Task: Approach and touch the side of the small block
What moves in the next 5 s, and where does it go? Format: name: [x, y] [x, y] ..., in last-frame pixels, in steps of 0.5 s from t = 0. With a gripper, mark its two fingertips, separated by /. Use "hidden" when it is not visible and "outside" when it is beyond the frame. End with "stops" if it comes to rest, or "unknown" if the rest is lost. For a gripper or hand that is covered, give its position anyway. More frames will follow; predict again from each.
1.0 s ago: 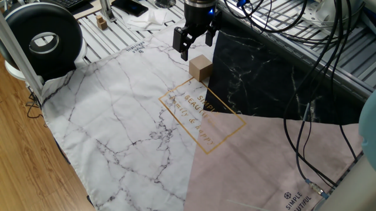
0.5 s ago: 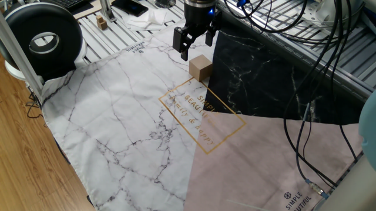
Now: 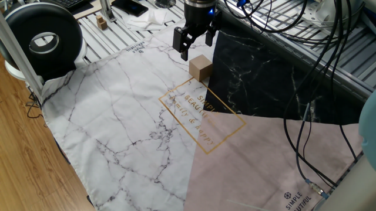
gripper: [186, 57]/[208, 45] [192, 44]/[193, 44] [187, 27]/[188, 27] [188, 36]/[189, 36] [195, 43]/[196, 42] [194, 45]/[194, 45] [188, 45]/[188, 45] [189, 47]/[189, 47] [203, 52]/[203, 52] [215, 49]/[215, 49] [215, 51]/[215, 51]

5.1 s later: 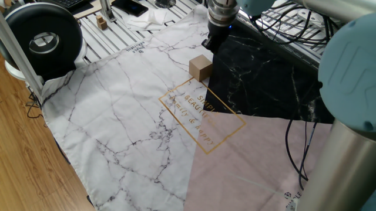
gripper: [214, 52]/[214, 52] [210, 55]/[210, 54] [209, 57]/[209, 56] [207, 58]/[207, 58] [206, 59]/[206, 59] [204, 60]/[205, 60] [202, 61]/[202, 61] [201, 61]/[201, 61] [205, 59]/[205, 59] [211, 52]/[211, 51] [208, 45]/[208, 45]

